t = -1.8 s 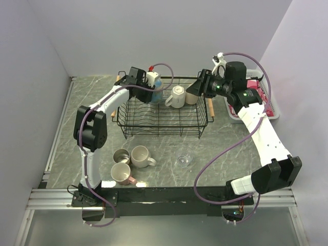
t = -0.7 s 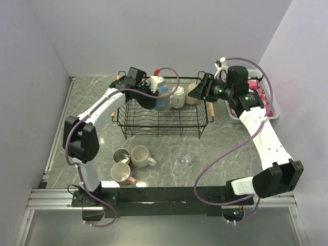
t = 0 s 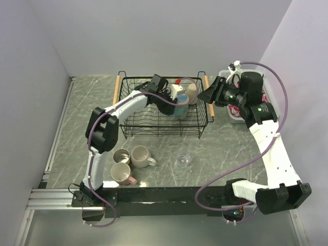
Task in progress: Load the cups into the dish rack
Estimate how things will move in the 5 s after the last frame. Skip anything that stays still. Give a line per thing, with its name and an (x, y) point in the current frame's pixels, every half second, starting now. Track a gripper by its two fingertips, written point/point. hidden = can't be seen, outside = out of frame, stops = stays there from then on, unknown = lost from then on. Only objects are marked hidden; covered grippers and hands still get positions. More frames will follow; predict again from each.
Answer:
blue mug: (180, 107) (187, 105) (189, 104) (190, 104) (190, 104) (190, 104) hidden (190, 104) stops
robot's left gripper: (171, 111)/(173, 113) (179, 111)/(180, 113) (181, 110)/(182, 112) (181, 107)/(186, 114) (176, 110)/(183, 118) (146, 78)/(155, 86) (123, 94)/(133, 100) (112, 90)/(123, 96) (109, 95)/(121, 101) stops
robot's right gripper: (199, 95)/(205, 97) (204, 98)/(211, 99) (205, 100)/(212, 101) (205, 100)/(213, 102) (206, 101)/(214, 103) (193, 112)/(203, 113) (155, 127)/(165, 121) (148, 146)/(157, 139) (145, 155)/(154, 147) (144, 155)/(151, 149) (145, 152)/(146, 152)

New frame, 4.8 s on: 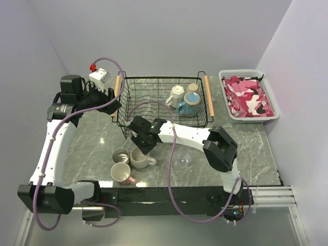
round speckled cream mug: (140, 158) (147, 152) (145, 128) (166, 78) (168, 55) (164, 50) (163, 48) (163, 45) (164, 45) (162, 51) (136, 47)
robot's left gripper: (110, 99)/(121, 104) (109, 88)/(120, 94) (111, 67)/(127, 74) (132, 61)/(139, 65) (147, 71)/(150, 73) (155, 71)/(161, 71) (161, 62)/(166, 61) (167, 64)/(172, 62) (169, 64)/(170, 64) (166, 70)/(167, 70) (139, 65)/(141, 65)
robot's right gripper: (144, 154)/(148, 151) (152, 152)/(153, 152) (152, 121)/(154, 120) (173, 77)/(174, 77) (168, 58)/(168, 58) (163, 55)/(163, 56) (160, 54)/(160, 55) (159, 51)/(159, 52) (160, 53)/(160, 54) (163, 60)/(164, 63) (170, 71)/(173, 76)

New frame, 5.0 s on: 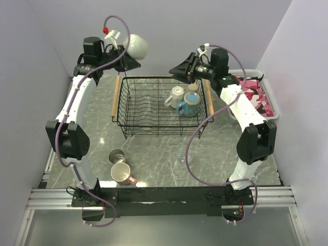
round speckled cream mug: (136, 47) (153, 82) (165, 102) (165, 110) stops
clear tumbler: (184, 157) (184, 157) (184, 157) (184, 157) (184, 157) (184, 157) (184, 157) (184, 157) (184, 157) (184, 156) (185, 148)
robot's left gripper: (139, 65)/(141, 65) (148, 95)/(150, 97) (155, 113)/(157, 115) (155, 120)/(157, 122) (157, 116)/(159, 117) (155, 115)/(160, 120) (153, 100)/(159, 106) (122, 81)/(131, 86) (122, 92)/(130, 97) (123, 90)/(131, 95) (125, 82)/(134, 87)
robot's right gripper: (170, 71)/(173, 76) (190, 63)/(194, 67) (195, 73)/(199, 77) (201, 76)/(205, 80) (203, 82)/(208, 86) (203, 81)/(207, 86) (205, 95)/(212, 99) (191, 131)/(201, 129) (192, 155)/(202, 152) (188, 157)/(197, 155) (190, 152)/(191, 152)

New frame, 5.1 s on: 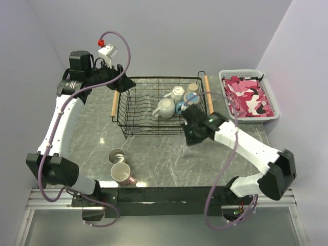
clear tumbler: (185, 147) (181, 95) (163, 80) (158, 72) (157, 70) (156, 68) (155, 68) (154, 68) (151, 70) (151, 67) (150, 65)
robot's left gripper: (126, 78)/(136, 84) (139, 62)/(144, 65) (143, 67)/(145, 67) (148, 71)/(149, 71) (147, 70)/(150, 71) (146, 71)/(150, 74) (144, 71)/(149, 75) (144, 73)/(148, 74) (151, 69)/(152, 69) (154, 71)/(156, 71) (156, 74)/(157, 73)
robot's right gripper: (189, 144)/(189, 144) (189, 92)/(190, 92) (167, 82)/(167, 83) (161, 76)/(161, 76) (158, 74)/(158, 74) (157, 73)/(157, 74) (156, 74)/(156, 74) (154, 73)/(155, 74) (151, 74)/(151, 75) (149, 71)/(149, 72) (150, 70)/(150, 71)

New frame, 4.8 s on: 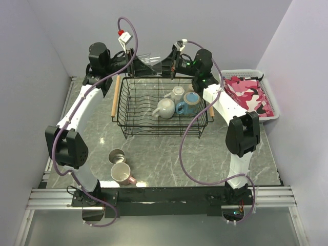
clear tumbler: (150, 64) (150, 67) (151, 68) (155, 74) (163, 86) (171, 97) (182, 112) (186, 117) stops
robot's left gripper: (156, 73)/(157, 73) (155, 74)/(156, 74) (152, 71)/(153, 71) (151, 71)/(153, 71) (141, 62)/(144, 62) (163, 96)/(170, 103) (172, 111)/(177, 121) (175, 117)/(178, 129) (177, 115)/(181, 129) (182, 113)/(187, 126) (179, 107)/(185, 117)
robot's right gripper: (149, 69)/(149, 69) (150, 73)/(150, 73) (150, 73)/(150, 74) (151, 73)/(151, 74) (177, 76)/(179, 83) (197, 84)/(204, 88) (218, 93)/(226, 97) (219, 98)/(227, 102) (220, 100)/(227, 104) stops

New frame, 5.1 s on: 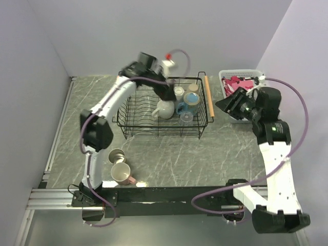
pink mug: (122, 174) (122, 174) (122, 174) (122, 174) (122, 174) (126, 174) (139, 157) (161, 114) (163, 55) (156, 36) (151, 42)
robot's left gripper: (169, 91)/(176, 100) (128, 78)/(138, 84) (110, 93)/(121, 96) (102, 99)/(116, 102) (96, 103)/(110, 107) (95, 105)/(109, 109) (95, 96)/(109, 100) (102, 68)/(106, 69) (134, 62)/(132, 63) (137, 61)/(137, 61) (155, 63)/(156, 62)
robot's right gripper: (216, 103)/(222, 107) (173, 105)/(177, 105) (154, 122)/(161, 119) (136, 165)/(143, 157) (127, 171)/(134, 165) (129, 173)/(133, 168) (139, 173)/(141, 171) (172, 108)/(173, 108) (163, 58)/(163, 59) (154, 41)/(154, 43) (150, 48)/(150, 50)

